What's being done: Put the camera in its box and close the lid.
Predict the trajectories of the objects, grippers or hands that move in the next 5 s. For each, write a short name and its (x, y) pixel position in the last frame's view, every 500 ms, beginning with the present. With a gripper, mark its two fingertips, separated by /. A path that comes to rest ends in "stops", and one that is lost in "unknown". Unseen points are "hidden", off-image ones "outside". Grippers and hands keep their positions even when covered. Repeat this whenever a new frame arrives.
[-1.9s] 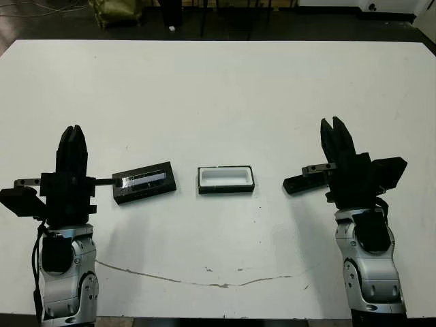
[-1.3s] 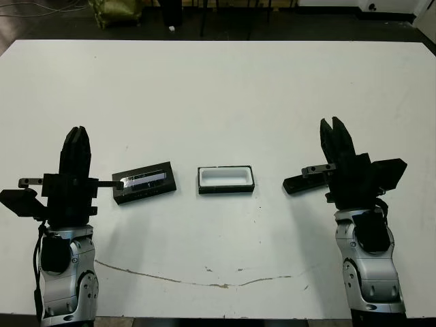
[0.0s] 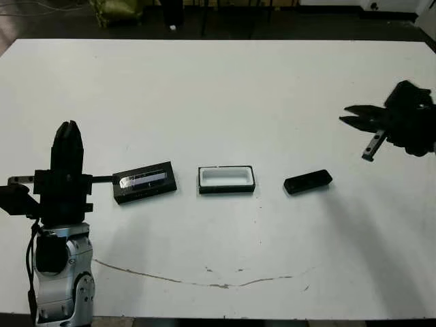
black camera: (307, 182) (307, 182) (307, 182) (307, 182) (307, 182) (307, 182) (307, 182) (307, 182) (304, 179) (300, 176) (293, 173)
right gripper: (339, 118)/(344, 109) (338, 141)/(340, 132) (336, 165)/(336, 156) (334, 186)/(332, 177) (334, 199)/(332, 189) (332, 199)/(330, 189) (330, 198)/(329, 190) (328, 195)/(328, 187) (322, 187)/(321, 180) (313, 178)/(313, 171) (304, 167)/(303, 161)

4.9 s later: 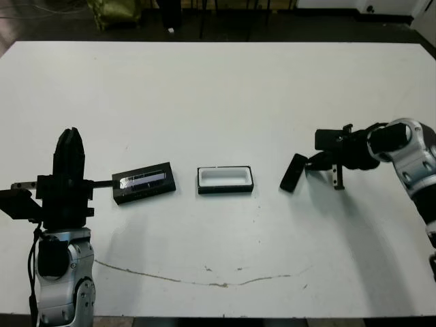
black camera: (294, 173) (290, 172) (283, 171) (275, 171) stops
left gripper: (67, 129)/(75, 127) (69, 130)/(76, 129) (71, 131)/(78, 130) (72, 132)/(80, 131) (72, 132)/(79, 131) (72, 133)/(80, 132) (73, 134)/(80, 132) (73, 134)/(81, 132) stops
right gripper: (305, 168)/(305, 163) (299, 161)/(299, 155) (287, 160)/(286, 154) (275, 159)/(274, 154) (287, 137)/(289, 131) (308, 114)/(315, 107) (288, 147)/(308, 130) (268, 183)/(305, 152) (263, 188)/(303, 156) (263, 187)/(298, 159) (265, 187)/(291, 166)

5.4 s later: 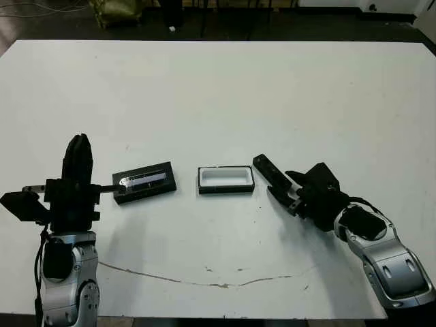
black camera: (272, 173) (279, 162) (289, 144) (271, 114) (241, 124) (235, 144) (240, 157) (237, 160) (232, 162) (228, 164) (228, 168)
left gripper: (77, 135)/(84, 134) (80, 136)/(87, 135) (81, 136)/(88, 134) (82, 136)/(89, 135) (82, 137)/(89, 136) (83, 138)/(90, 137) (84, 139)/(90, 138) stops
right gripper: (267, 187)/(285, 172) (278, 173)/(292, 162) (290, 157)/(302, 146) (276, 127)/(285, 112) (248, 136)/(254, 117) (244, 155)/(248, 134) (247, 165)/(250, 145) (244, 168)/(247, 149) (241, 170)/(241, 151) (238, 172)/(237, 153) (238, 176)/(237, 157)

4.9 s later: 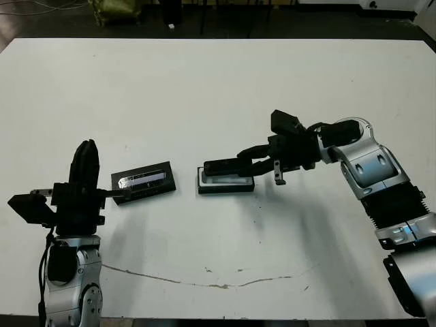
black camera: (228, 167) (228, 173) (225, 176) stops
left gripper: (85, 140)/(92, 140) (85, 142)/(92, 140) (86, 142)/(93, 140) (85, 142)/(92, 141) (86, 142)/(93, 141) (86, 142)/(93, 142) (80, 136)/(87, 136) (72, 128)/(80, 128) (65, 121)/(72, 121) (78, 93)/(97, 112) (112, 106)/(125, 153)
right gripper: (238, 175)/(236, 155) (238, 180)/(237, 161) (236, 183)/(234, 164) (232, 182)/(232, 163) (232, 182)/(231, 163) (228, 186)/(227, 157) (246, 164)/(247, 140) (269, 136)/(273, 121) (292, 108)/(300, 102) (315, 104)/(324, 99) (318, 105)/(326, 100)

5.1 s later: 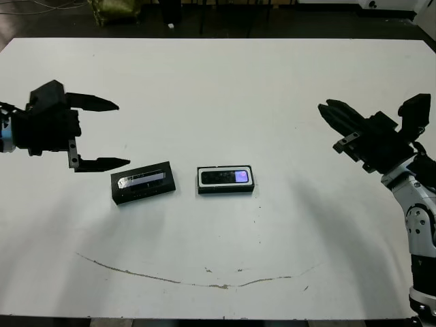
black box lid: (143, 183) (143, 183) (143, 183) (143, 183) (143, 183) (143, 183) (143, 183) (143, 183) (143, 180) (141, 174) (144, 169)
left gripper: (119, 108)/(131, 161) (129, 126)/(136, 174) (134, 136)/(138, 183) (138, 147)/(140, 193) (141, 157)/(141, 202) (143, 165)/(143, 208) (141, 168)/(142, 211) (138, 166)/(141, 208) (134, 164)/(139, 201) (127, 166)/(134, 193) (128, 162)/(136, 190)
right gripper: (318, 106)/(326, 101) (316, 107)/(324, 102) (315, 108)/(323, 103) (314, 109)/(322, 104) (314, 110)/(322, 105) (314, 110)/(322, 106) (311, 113)/(318, 107) (309, 114)/(316, 109) stops

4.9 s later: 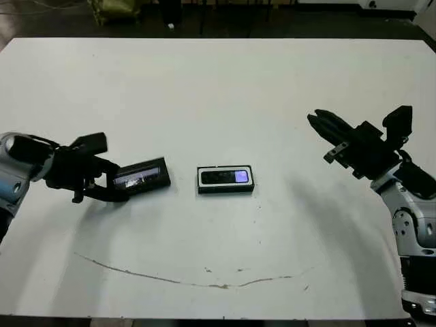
black box lid: (138, 178) (166, 131) (189, 139) (202, 157) (204, 164) (208, 166) (217, 168) (224, 169) (228, 172) (233, 178) (234, 180)
left gripper: (123, 170)/(129, 198) (149, 131)/(162, 158) (172, 139)/(184, 165) (185, 155)/(195, 180) (188, 162)/(199, 187) (193, 164)/(201, 189) (202, 164)/(209, 191) (209, 164)/(216, 192) (213, 165)/(219, 193) (219, 166)/(222, 194) (220, 168)/(222, 196)

